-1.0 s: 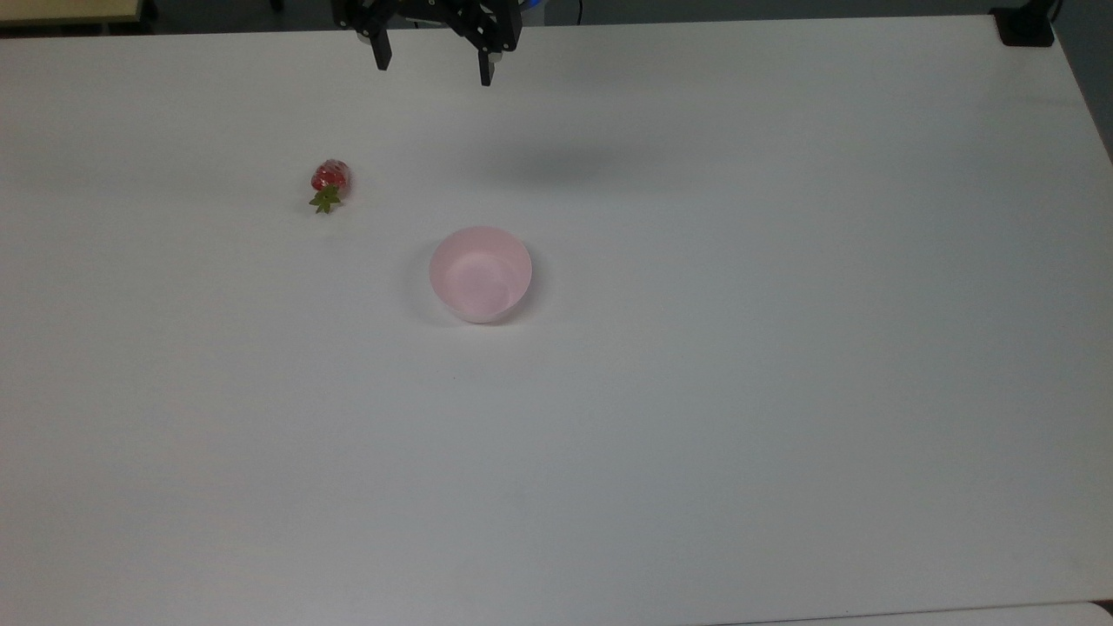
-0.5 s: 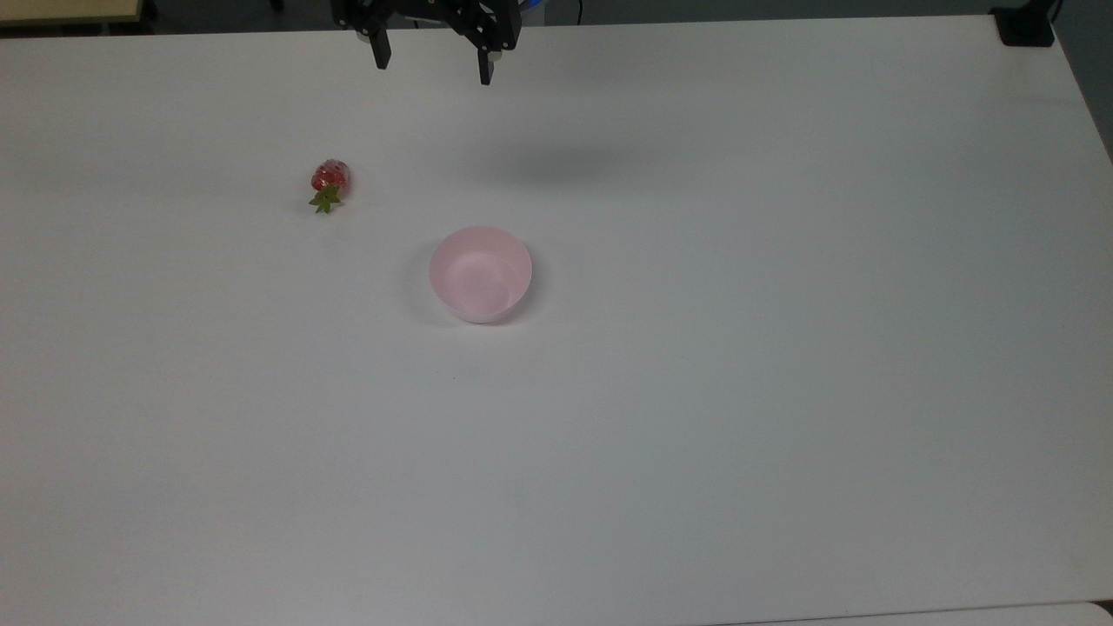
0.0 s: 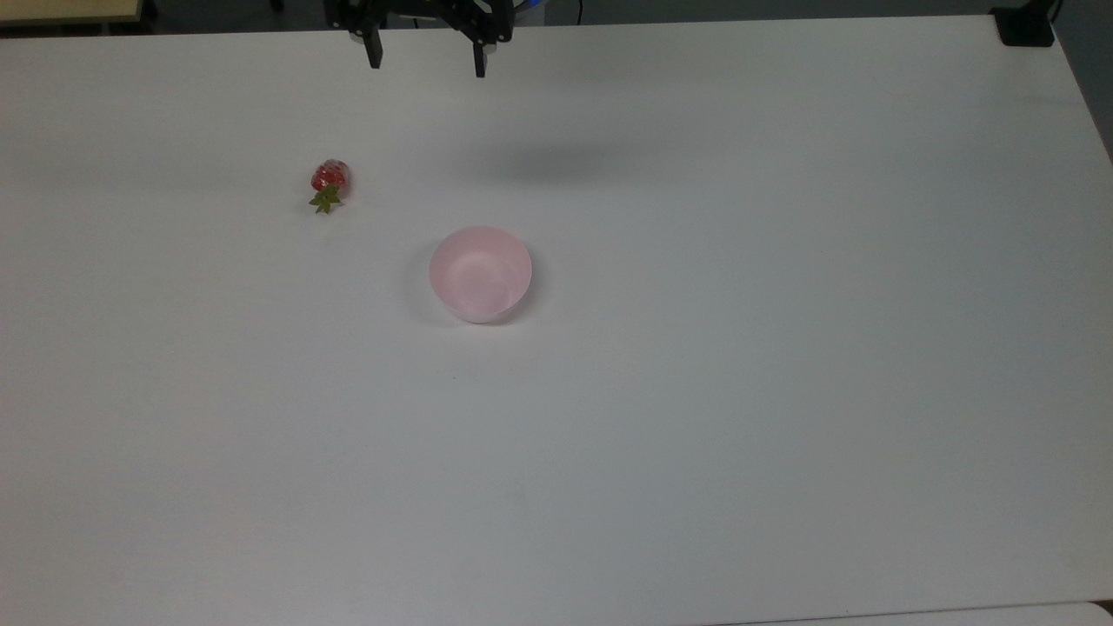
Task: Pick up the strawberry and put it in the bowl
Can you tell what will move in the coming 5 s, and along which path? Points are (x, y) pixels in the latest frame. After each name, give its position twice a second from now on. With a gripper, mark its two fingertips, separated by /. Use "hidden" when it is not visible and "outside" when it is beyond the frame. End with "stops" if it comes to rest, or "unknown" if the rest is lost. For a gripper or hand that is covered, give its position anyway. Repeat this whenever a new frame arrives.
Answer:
red toy strawberry: (329, 183) (329, 183) (329, 183) (329, 183) (327, 181) (339, 191) (410, 218) (448, 271) (474, 277) stops
black robot gripper: (376, 68)/(480, 76) (293, 85)/(387, 90) (289, 143)/(365, 161) (293, 176)/(367, 193) (308, 183)/(346, 193) (322, 193)/(360, 205) (392, 216)/(432, 230) (423, 257)/(473, 275) (418, 233)/(489, 260) (395, 90)/(477, 123) outside

